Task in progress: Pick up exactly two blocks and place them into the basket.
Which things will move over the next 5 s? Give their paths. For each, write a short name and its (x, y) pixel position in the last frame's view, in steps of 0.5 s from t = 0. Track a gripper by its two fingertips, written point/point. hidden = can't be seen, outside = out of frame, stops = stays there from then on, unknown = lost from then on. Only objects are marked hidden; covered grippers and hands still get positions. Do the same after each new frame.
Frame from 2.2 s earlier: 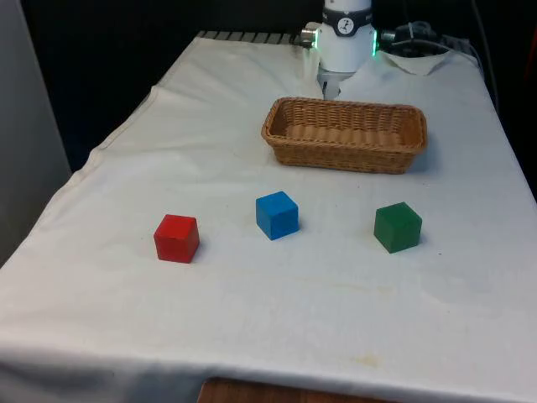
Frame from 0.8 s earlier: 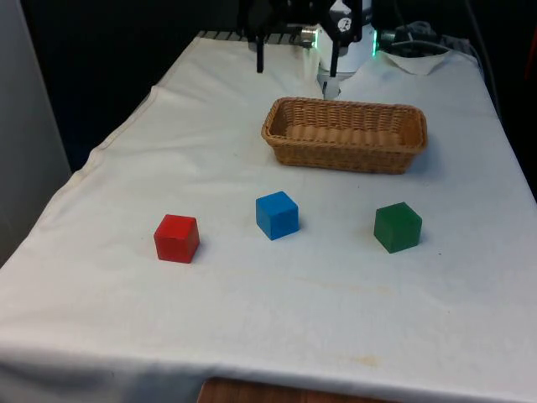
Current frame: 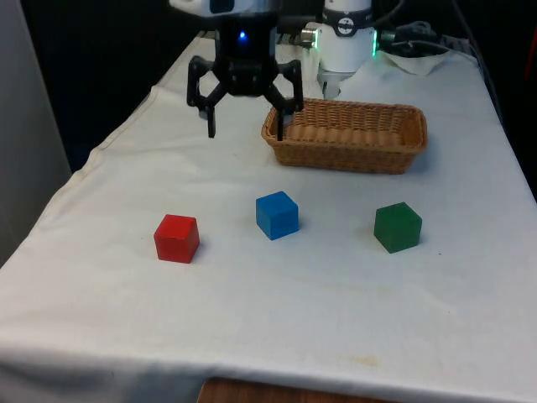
red block: (176, 238) (176, 238) (176, 238) (176, 238) (176, 238) (166, 238) (166, 222) (169, 194) (173, 165) (176, 144) (188, 121)
black robot gripper: (211, 137)/(280, 139) (179, 175)/(244, 177) (147, 210)/(211, 214) (130, 225)/(195, 230) (138, 238)/(200, 241) (144, 240)/(185, 244) (147, 224)/(184, 228) (150, 195)/(188, 199) (153, 165)/(191, 170) (157, 144)/(196, 149) (169, 123)/(207, 127)

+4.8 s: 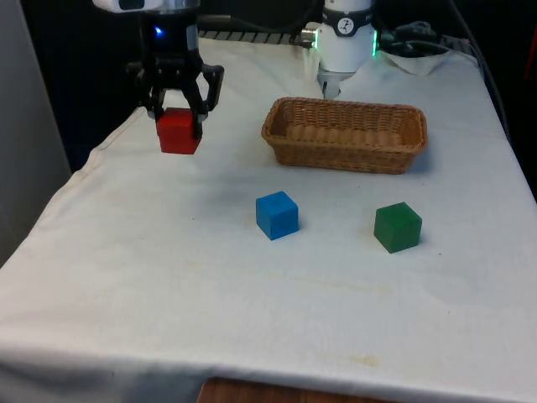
red block: (179, 131) (202, 107) (226, 83) (247, 70) (259, 65) (271, 64) (285, 68) (298, 83) (307, 101) (313, 116) (314, 124)
black robot gripper: (159, 132)/(198, 137) (182, 109)/(221, 113) (205, 86)/(245, 89) (227, 74)/(266, 77) (239, 70)/(278, 71) (252, 69)/(290, 69) (268, 73)/(304, 73) (282, 88)/(315, 88) (292, 105)/(324, 106) (298, 118)/(329, 120) (300, 125)/(329, 128)

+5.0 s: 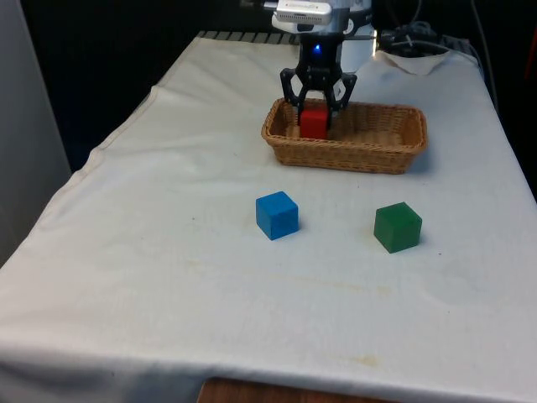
black robot gripper: (300, 125)/(329, 128) (292, 120)/(337, 125) (298, 115)/(348, 119) (308, 99)/(361, 101) (319, 95)/(375, 95) (334, 107)/(393, 107) (351, 125)/(412, 126) (357, 152)/(419, 154) (359, 180)/(420, 182) (361, 203)/(422, 204) (368, 217)/(428, 216)

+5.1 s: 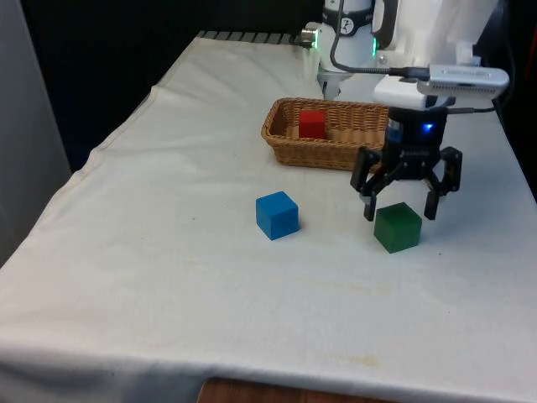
green block: (398, 228) (398, 228) (398, 228) (398, 228) (398, 228) (394, 228) (398, 201) (404, 169) (410, 138) (410, 119) (406, 116)
black robot gripper: (369, 220)/(430, 218) (381, 226)/(440, 223) (381, 229)/(436, 225) (378, 231)/(428, 227) (375, 234)/(420, 230) (379, 235)/(415, 232) (384, 209)/(419, 206) (389, 175)/(426, 174) (393, 144)/(433, 143) (391, 124)/(433, 124) (387, 120)/(428, 122)

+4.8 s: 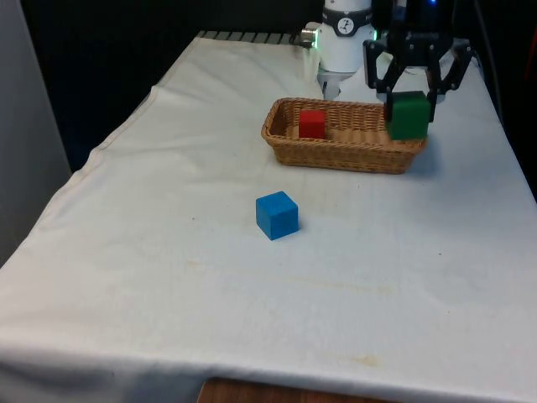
green block: (408, 116) (403, 117) (399, 118) (392, 106) (387, 100) (383, 94) (373, 111) (368, 126) stops
black robot gripper: (388, 120)/(430, 121) (384, 121)/(425, 123) (379, 122)/(420, 124) (374, 110)/(412, 112) (370, 104)/(406, 105) (366, 97)/(400, 98) (356, 113)/(389, 116) (352, 127)/(383, 129) (343, 126)/(389, 128) (343, 121)/(394, 124) (347, 108)/(402, 110)

